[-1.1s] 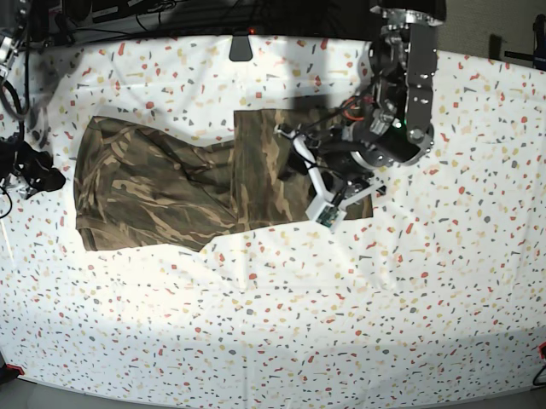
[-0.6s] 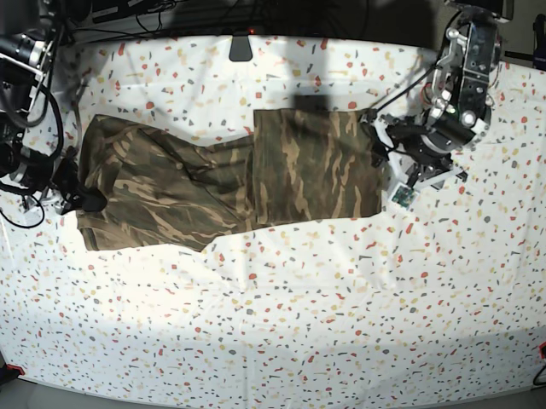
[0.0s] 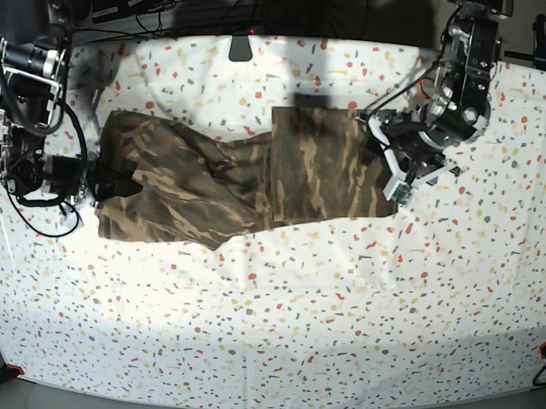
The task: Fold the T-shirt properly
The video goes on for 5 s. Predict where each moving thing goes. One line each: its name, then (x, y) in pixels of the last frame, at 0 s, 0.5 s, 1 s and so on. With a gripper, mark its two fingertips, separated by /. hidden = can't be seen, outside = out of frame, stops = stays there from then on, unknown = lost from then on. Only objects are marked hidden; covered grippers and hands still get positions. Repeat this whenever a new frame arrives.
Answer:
camouflage T-shirt: (243, 175) (269, 185) (311, 188) (340, 184) (355, 176) (358, 174) (357, 175) (357, 175) (357, 185) (346, 199) (332, 199)
robot's left gripper: (390, 174)/(366, 161) (390, 174)/(366, 161) (416, 192)/(392, 180) (441, 162)/(417, 152) (469, 166)/(445, 155) (525, 184)/(501, 177) (466, 181)/(441, 172) (413, 153)/(383, 141) (365, 105)/(339, 97) (386, 161)/(361, 154) (393, 187)/(369, 179)
robot's right gripper: (134, 196)/(133, 196) (204, 231)/(204, 231) (295, 243)/(294, 244) (361, 231)/(360, 232) (400, 225)/(387, 237) (411, 250)/(400, 260) (293, 317)/(275, 327) (312, 290)/(295, 299) (361, 274)/(345, 285) (312, 235)/(297, 242) (302, 154)/(288, 167)

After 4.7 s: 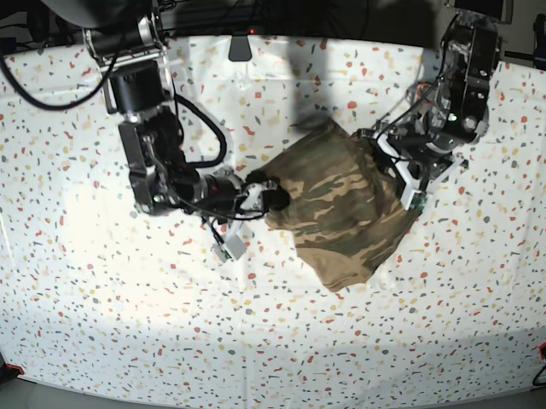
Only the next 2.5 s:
camouflage T-shirt: (340, 204) (327, 197) (319, 193) stops
robot's left gripper: (401, 173)/(376, 166) (390, 187)/(366, 179) (422, 217)/(397, 212) (444, 109)/(420, 98) (450, 6)/outside outside
robot's right gripper: (293, 205)/(279, 213) (304, 155)/(290, 168) (257, 196)/(240, 210) (207, 93)/(189, 107) outside outside

